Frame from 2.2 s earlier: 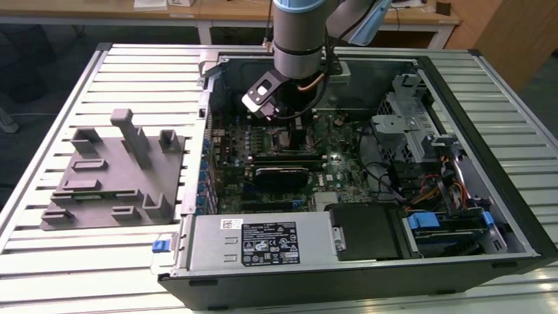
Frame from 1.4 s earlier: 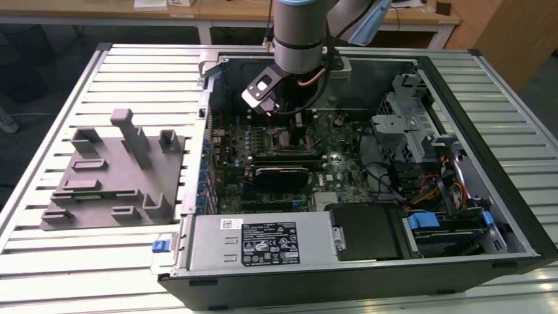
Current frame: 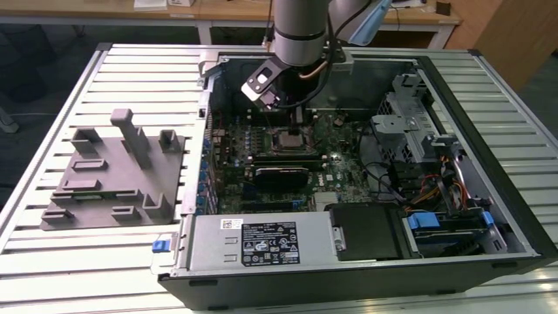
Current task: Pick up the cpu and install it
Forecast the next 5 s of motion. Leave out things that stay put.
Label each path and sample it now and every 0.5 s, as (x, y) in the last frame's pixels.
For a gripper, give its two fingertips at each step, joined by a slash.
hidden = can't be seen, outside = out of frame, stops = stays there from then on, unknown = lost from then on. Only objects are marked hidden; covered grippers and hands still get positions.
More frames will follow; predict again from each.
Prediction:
gripper: (293, 137)/(293, 137) (293, 136)/(293, 136) (293, 135)/(293, 135) (293, 134)/(293, 134) (293, 133)/(293, 133) (293, 131)/(293, 131) (294, 129)/(294, 128) (295, 123)/(294, 123) (295, 117)/(295, 117) stops

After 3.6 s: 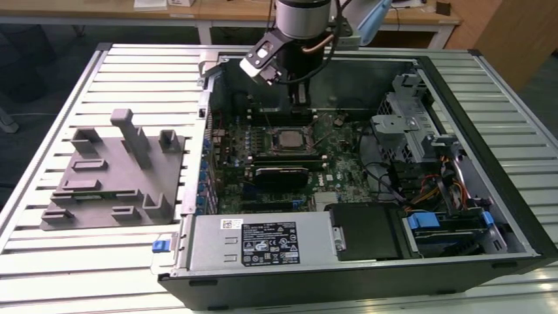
gripper: (295, 122)/(295, 121) (295, 117)/(295, 117) (295, 117)/(295, 117) (297, 117)/(297, 117) (297, 117)/(297, 117) (297, 117)/(297, 117) (298, 117)/(298, 117) (299, 117)/(299, 117) (304, 117)/(304, 117) (308, 117)/(308, 117) (310, 117)/(310, 117)

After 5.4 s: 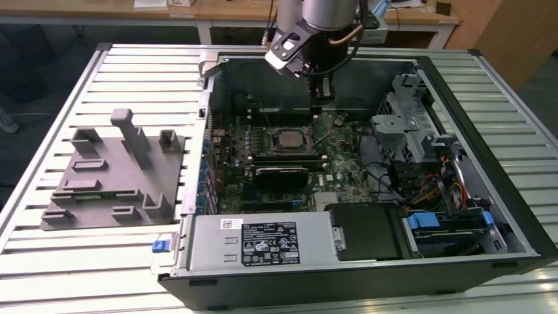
gripper: (314, 117)/(314, 117) (319, 117)/(319, 117) (324, 117)/(324, 117) (330, 118)/(330, 118) (335, 118)/(335, 118) (340, 118)/(340, 118) (342, 119)/(342, 119) (341, 123)/(341, 122) (339, 125)/(339, 125) (336, 126)/(336, 126) (333, 126)/(333, 126)

